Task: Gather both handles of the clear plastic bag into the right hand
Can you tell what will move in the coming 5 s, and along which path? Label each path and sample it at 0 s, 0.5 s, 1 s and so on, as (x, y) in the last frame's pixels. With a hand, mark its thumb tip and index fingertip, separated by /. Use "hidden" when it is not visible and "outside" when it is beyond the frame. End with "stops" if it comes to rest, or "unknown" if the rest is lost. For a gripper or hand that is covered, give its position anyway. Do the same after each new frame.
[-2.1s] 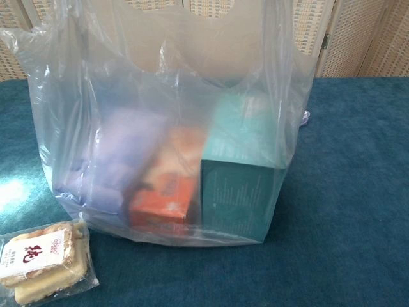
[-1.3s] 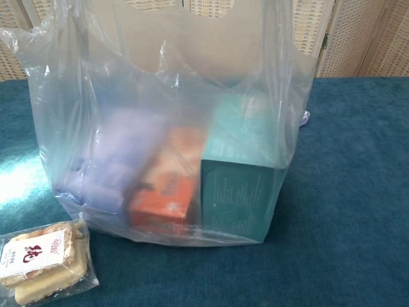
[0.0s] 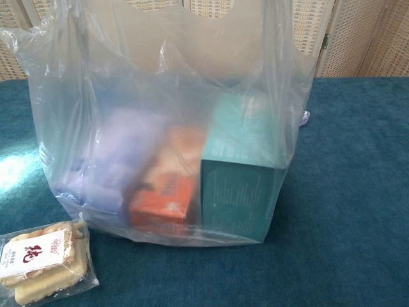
teal box: (243, 165) (243, 165) (243, 165) (243, 165) (243, 165) (243, 165) (242, 164) (239, 163) (235, 161) (232, 162) (229, 162)
purple soft pack: (112, 166) (112, 166) (112, 166) (112, 166) (112, 166) (112, 166) (112, 166) (116, 166) (122, 165) stops
black right robot hand: outside outside outside (408, 157)/(387, 57) (394, 139)/(320, 37) (314, 84)/(249, 9) (266, 60)/(210, 3) (243, 46)/(188, 0) (227, 40)/(169, 0) (210, 19)/(155, 0) (186, 11)/(139, 0)

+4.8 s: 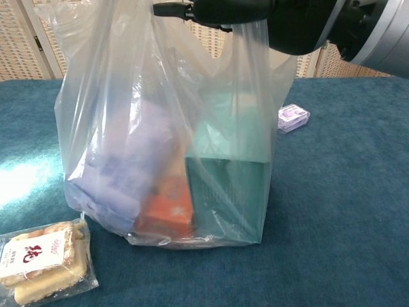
clear plastic bag: (167, 117) (169, 120) (170, 121) (171, 122) (171, 123) (171, 123) (173, 120) (174, 117) (179, 116) (184, 115) (188, 115)
teal box: (229, 162) (227, 162) (223, 163) (222, 163) (223, 164) (222, 164) (225, 160) (229, 155) (236, 151) (241, 147) (246, 146)
orange box: (171, 184) (169, 185) (168, 185) (168, 185) (167, 185) (167, 185) (170, 184) (175, 183) (182, 183) (189, 182) (193, 182)
purple soft pack: (121, 164) (120, 164) (119, 163) (120, 162) (120, 162) (119, 162) (122, 164) (125, 165) (129, 168) (134, 170) (136, 170)
black right robot hand: (195, 10)/(146, 0) (169, 12)/(127, 0) (151, 7)/(110, 0) (148, 0)/(105, 0) (153, 0)/(114, 0) (157, 0)/(130, 0) (162, 0)/(136, 0) (165, 0)/(138, 0) (171, 0)/(147, 0) (180, 0)/(161, 0) (192, 0)/(175, 0)

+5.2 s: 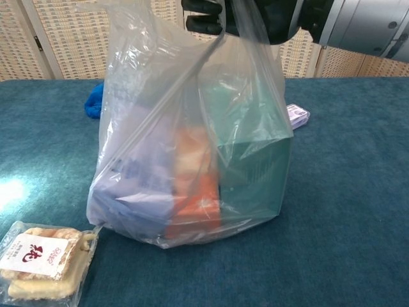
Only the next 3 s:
clear plastic bag: (190, 115) (189, 114) (190, 113) (188, 109) (186, 99) (178, 84) (180, 73)
teal box: (248, 146) (249, 138) (247, 136) (242, 134) (239, 124) (231, 112) (243, 99)
orange box: (194, 182) (198, 180) (199, 180) (196, 179) (194, 173) (181, 159) (190, 155)
purple soft pack: (137, 170) (141, 170) (142, 169) (140, 167) (140, 157) (127, 134) (125, 133)

